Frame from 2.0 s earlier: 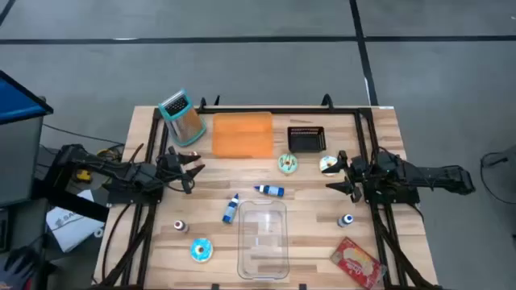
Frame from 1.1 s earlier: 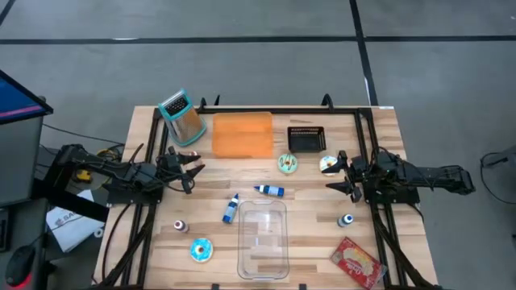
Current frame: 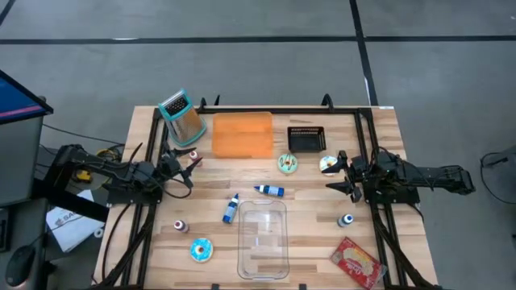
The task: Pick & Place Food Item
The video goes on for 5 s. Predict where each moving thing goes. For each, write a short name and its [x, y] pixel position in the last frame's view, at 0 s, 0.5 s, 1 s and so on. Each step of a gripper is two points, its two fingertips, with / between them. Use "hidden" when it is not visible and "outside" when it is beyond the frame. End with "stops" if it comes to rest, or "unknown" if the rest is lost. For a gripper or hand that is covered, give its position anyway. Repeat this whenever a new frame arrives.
robot's left gripper: [196, 149]/[202, 157] [195, 145]/[199, 152] [186, 136]/[185, 137] [186, 136]/[185, 137] [190, 144]/[186, 147] [190, 145]/[187, 148] [189, 143]/[186, 145] [188, 139]/[185, 141] [185, 137]/[181, 139] [187, 137]/[184, 140] [190, 138]/[187, 141]
robot's right gripper: [326, 185]/[322, 173] [322, 170]/[323, 157] [325, 163]/[324, 154] [349, 147]/[343, 139] [378, 139]/[366, 130] [364, 138]/[352, 133] [328, 138]/[326, 138] [342, 153]/[355, 150] [333, 166]/[345, 166] [330, 164]/[342, 165] [330, 164]/[340, 164]

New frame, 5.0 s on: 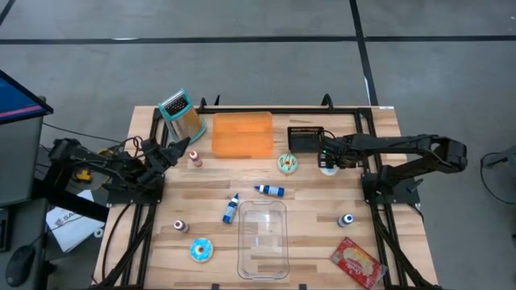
white sprinkled donut: [329, 165] [329, 164] [323, 151] [316, 137] [316, 136] [319, 139] stops
robot's right gripper: [330, 164]/[340, 164] [333, 164]/[336, 164] [327, 153]/[329, 154] [317, 131]/[320, 131] [319, 134]/[322, 133] [320, 134]/[327, 131] [314, 136]/[321, 133] [290, 167]/[297, 166] [290, 166]/[298, 166] [287, 165]/[299, 166] [287, 159]/[300, 161]

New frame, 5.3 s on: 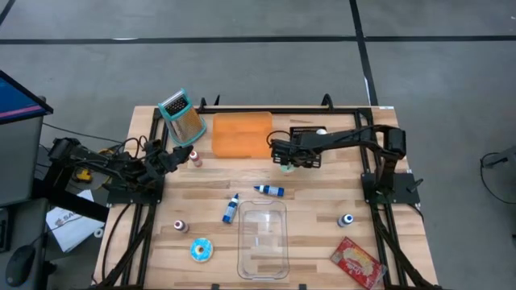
green frosted donut: [287, 164] [288, 164] hidden hidden hidden hidden [314, 138] stops
robot's right gripper: [287, 162]/[299, 163] [289, 163]/[301, 165] [290, 164]/[299, 165] [287, 170]/[293, 171] [291, 157]/[298, 156] [310, 132]/[317, 130] [316, 132]/[323, 130] [312, 131]/[320, 128] [311, 131]/[320, 128] [309, 132]/[318, 130] [307, 133]/[316, 131]

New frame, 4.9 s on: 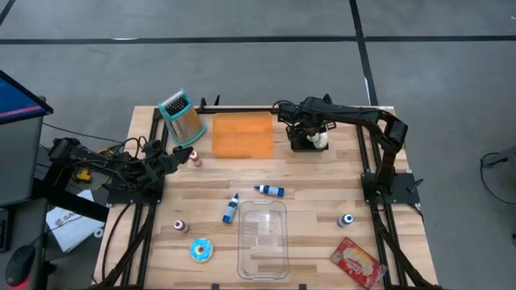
green frosted donut: [314, 138] [314, 138] [314, 138] [312, 137] [308, 138] [304, 139] stops
robot's left gripper: [193, 148]/[187, 152] [193, 149]/[187, 152] [193, 149]/[187, 152] [193, 149]/[187, 153] [193, 149]/[187, 153] [193, 149]/[187, 153] [193, 149]/[187, 153] [193, 155]/[185, 159] [210, 191]/[205, 196] [206, 227]/[203, 236] [200, 247]/[196, 259]
robot's right gripper: [307, 133]/[316, 131] [309, 132]/[313, 131] [312, 131]/[312, 131] [311, 130]/[311, 130] [310, 132]/[310, 132] [314, 126]/[314, 126] [312, 118]/[313, 118] [296, 137]/[306, 135] [297, 154]/[309, 151] [306, 167]/[319, 164] [313, 189]/[323, 184]

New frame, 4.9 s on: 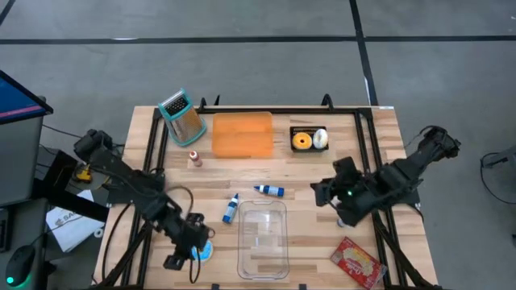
blue frosted donut: [202, 250] hidden hidden hidden hidden hidden hidden [236, 180] [245, 155] [254, 131] [261, 111]
robot's left gripper: [199, 248]/[195, 259] [207, 240]/[202, 256] [205, 234]/[203, 250] [204, 234]/[201, 250] [203, 234]/[201, 249] [205, 240]/[204, 249] [215, 223]/[216, 230] [243, 158]/[246, 163] [252, 127]/[256, 130] [255, 113]/[258, 115] [256, 110]/[260, 111]
robot's right gripper: [312, 185]/[322, 181] [312, 194]/[321, 190] [312, 199]/[320, 195] [312, 200]/[320, 196] [311, 201]/[318, 196] [311, 201]/[318, 196] [306, 199]/[312, 194] [287, 164]/[295, 160] [290, 133]/[301, 128] [268, 125]/[278, 117] [263, 117]/[276, 108]

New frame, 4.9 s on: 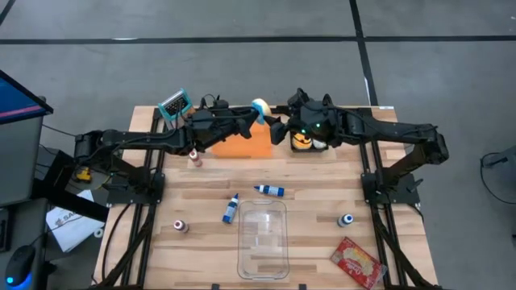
blue frosted donut: [260, 111] [263, 113] [264, 114] [265, 116] [265, 118] [265, 120] [267, 121] [290, 111] [300, 118] [301, 134] [300, 135]
robot's left gripper: [256, 110]/[259, 111] [258, 112]/[261, 114] [259, 114]/[262, 116] [260, 115]/[263, 117] [258, 114]/[261, 117] [255, 115]/[259, 119] [253, 114]/[258, 118] [226, 112]/[231, 117] [213, 123]/[218, 127] [215, 131]/[219, 135] [216, 130]/[219, 135]
robot's right gripper: [264, 117]/[276, 108] [258, 121]/[271, 112] [259, 120]/[270, 113] [262, 118]/[270, 113] [263, 119]/[270, 114] [263, 118]/[269, 113] [265, 118]/[269, 115] [290, 107]/[295, 105] [301, 113]/[306, 113] [302, 127]/[305, 129] [300, 128]/[304, 130]

